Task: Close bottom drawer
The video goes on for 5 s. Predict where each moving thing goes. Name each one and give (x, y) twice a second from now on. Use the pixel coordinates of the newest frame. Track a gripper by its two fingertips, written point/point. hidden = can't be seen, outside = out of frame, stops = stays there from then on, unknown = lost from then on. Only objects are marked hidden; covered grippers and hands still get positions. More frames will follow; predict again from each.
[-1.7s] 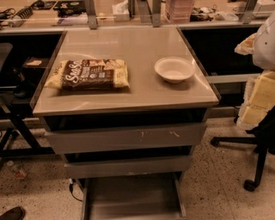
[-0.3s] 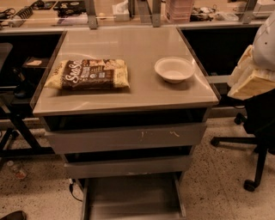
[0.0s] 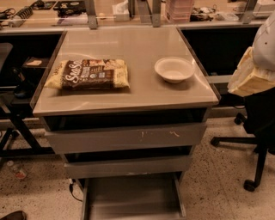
robot gripper with yellow fingers: (228, 87)/(229, 92) (229, 96)/(231, 101) (225, 126)/(227, 132) (221, 154)/(224, 160) (222, 159)/(224, 165) (214, 182)/(216, 188) (208, 198)/(210, 203) (206, 209)/(207, 214) outside outside outside

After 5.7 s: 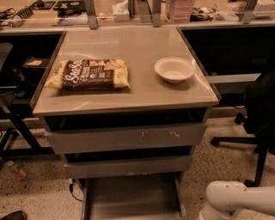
grey drawer: (134, 200) (134, 200) (134, 200) (134, 200) (134, 200) (133, 199) (133, 197) (133, 196) stops
robot gripper with yellow fingers: outside outside outside outside outside outside outside (180, 216)/(181, 218) (179, 210)/(181, 214) (180, 213)/(182, 218) (181, 214)/(183, 218)

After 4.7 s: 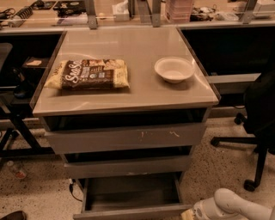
grey drawer: (133, 194) (133, 193) (132, 191) (132, 189) (131, 187) (131, 185) (131, 183) (131, 182) stops
robot gripper with yellow fingers: (181, 214)/(183, 218) (180, 213)/(182, 217) (178, 208)/(180, 212) (176, 203)/(177, 207) (175, 198)/(176, 202) (174, 193)/(175, 198) (171, 191)/(172, 196) (170, 187)/(170, 191) (168, 184)/(168, 188) (167, 184)/(168, 188) (188, 189)/(189, 193)

